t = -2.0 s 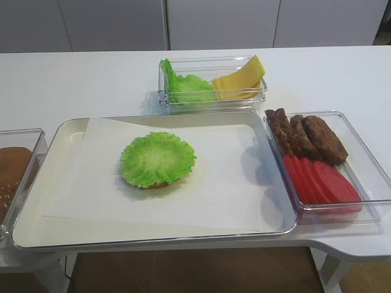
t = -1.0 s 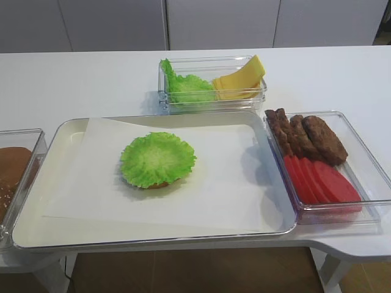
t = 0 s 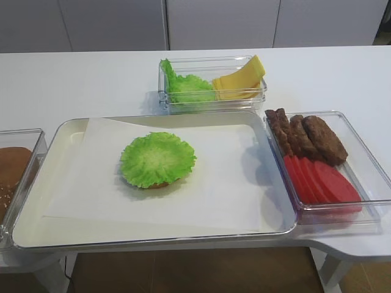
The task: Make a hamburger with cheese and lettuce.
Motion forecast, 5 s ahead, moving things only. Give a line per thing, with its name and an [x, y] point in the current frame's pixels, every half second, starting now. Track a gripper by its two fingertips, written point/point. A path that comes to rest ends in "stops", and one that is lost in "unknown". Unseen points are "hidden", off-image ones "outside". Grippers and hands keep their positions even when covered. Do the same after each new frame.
robot's right gripper: outside outside outside [309, 123]/[335, 121] [266, 150]/[292, 144] [279, 160]/[300, 155] [268, 165]/[288, 158] [272, 162]/[293, 155] [276, 164]/[291, 158] [281, 162]/[290, 158] [283, 160]/[287, 158]

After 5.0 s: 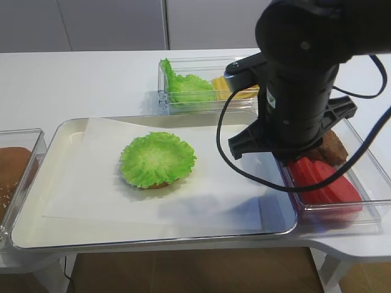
red tomato slice: [298, 180] [298, 180] [297, 169] [298, 158] [288, 124] [250, 107] [207, 112] [183, 124] [176, 131] [173, 136] [173, 137]
robot's right gripper: [283, 160]/[287, 158] [283, 159]/[287, 158] [284, 146]/[288, 145] [289, 128]/[292, 127] [278, 88]/[282, 87] [250, 62]/[254, 61] [187, 87]/[190, 86] [167, 105]/[170, 103] [160, 109]/[163, 108] [157, 116]/[160, 114] [156, 116]/[159, 114]

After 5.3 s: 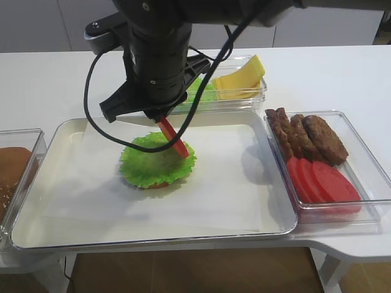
red tomato slice: [173, 137] [160, 151] [152, 160] stops
robot's right gripper: [155, 116]/[160, 114] [148, 120]/[159, 114] [138, 124]/[150, 119] [145, 125]/[168, 115] [218, 102]/[242, 95] [327, 74]/[357, 72] outside outside outside stops

